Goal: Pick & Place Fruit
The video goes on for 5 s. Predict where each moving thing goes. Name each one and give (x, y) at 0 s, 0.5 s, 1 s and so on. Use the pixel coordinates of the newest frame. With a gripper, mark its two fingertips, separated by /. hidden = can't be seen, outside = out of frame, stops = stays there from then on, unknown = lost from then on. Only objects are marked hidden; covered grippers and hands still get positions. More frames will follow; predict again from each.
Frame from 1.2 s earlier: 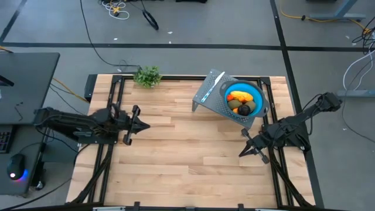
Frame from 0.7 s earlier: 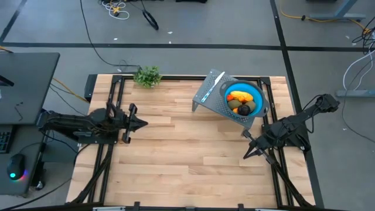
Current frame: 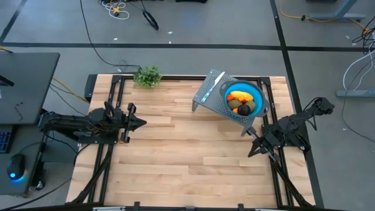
robot's right gripper: (248, 157)/(248, 157) (246, 152)/(245, 152) (243, 147)/(243, 147) stops

